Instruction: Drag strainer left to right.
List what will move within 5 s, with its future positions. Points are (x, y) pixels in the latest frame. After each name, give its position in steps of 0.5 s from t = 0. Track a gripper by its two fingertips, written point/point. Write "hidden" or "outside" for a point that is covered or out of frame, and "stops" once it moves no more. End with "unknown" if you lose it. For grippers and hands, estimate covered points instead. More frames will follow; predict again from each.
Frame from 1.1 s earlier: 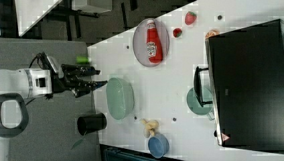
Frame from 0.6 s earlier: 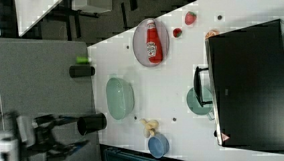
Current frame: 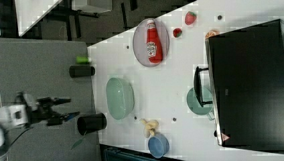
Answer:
green oval strainer: (120, 98) (120, 98) (120, 98) (122, 97) (125, 97) (127, 99) (134, 97) (142, 93) (151, 92) (160, 91) (167, 89)
black two-finger gripper: (71, 101)/(80, 113) (87, 98)/(93, 112) (104, 96)/(106, 110) (118, 92)/(121, 107) (128, 90)/(131, 106) (131, 94)/(134, 111) (138, 91)/(141, 109) (147, 87)/(151, 105) (159, 85)/(162, 104) (170, 83)/(174, 103) (172, 82)/(176, 102)

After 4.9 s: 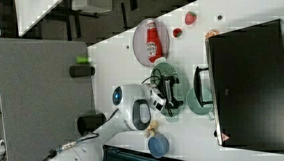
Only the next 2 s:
black two-finger gripper: (179, 82)/(182, 102) (151, 83)/(156, 103) (124, 86)/(130, 106) (97, 99)/(106, 120) (83, 105)/(93, 127)

